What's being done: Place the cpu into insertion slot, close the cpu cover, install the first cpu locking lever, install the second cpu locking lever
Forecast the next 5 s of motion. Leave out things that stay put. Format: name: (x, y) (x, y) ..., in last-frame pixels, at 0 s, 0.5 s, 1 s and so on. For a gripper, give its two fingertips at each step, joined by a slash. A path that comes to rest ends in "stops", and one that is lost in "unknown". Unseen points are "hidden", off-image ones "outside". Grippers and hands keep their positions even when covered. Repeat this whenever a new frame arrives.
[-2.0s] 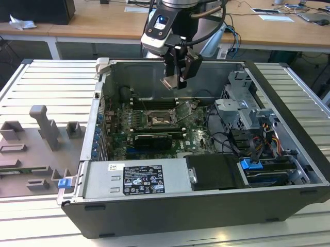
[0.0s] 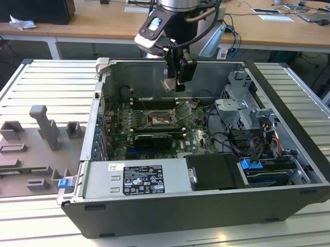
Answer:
square silver CPU: (172, 84) (172, 86) (171, 89) (171, 91) (170, 92) (170, 94) (169, 96) (169, 97) (168, 97) stops
gripper: (179, 92)/(172, 81) (178, 94)/(172, 83) (177, 97)/(171, 86) (176, 99)/(171, 88) (176, 102)/(171, 90) (175, 104)/(171, 92) (174, 104)/(170, 93) (174, 105)/(170, 93) (174, 105)/(170, 94) (173, 106)/(169, 94) (172, 107)/(168, 96)

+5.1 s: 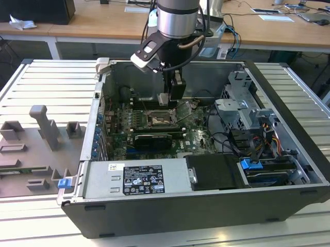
square silver CPU: (167, 99) (167, 101) (167, 103) (167, 105) (166, 107) (165, 108) (164, 110) (163, 111) (162, 113) (161, 114) (161, 116)
gripper: (172, 108)/(168, 96) (171, 109)/(168, 98) (171, 110)/(168, 99) (171, 113)/(168, 101) (170, 115)/(168, 104) (169, 117)/(167, 105) (168, 118)/(166, 107) (166, 119)/(164, 108) (164, 120)/(162, 109) (163, 122)/(162, 111) (163, 123)/(162, 112)

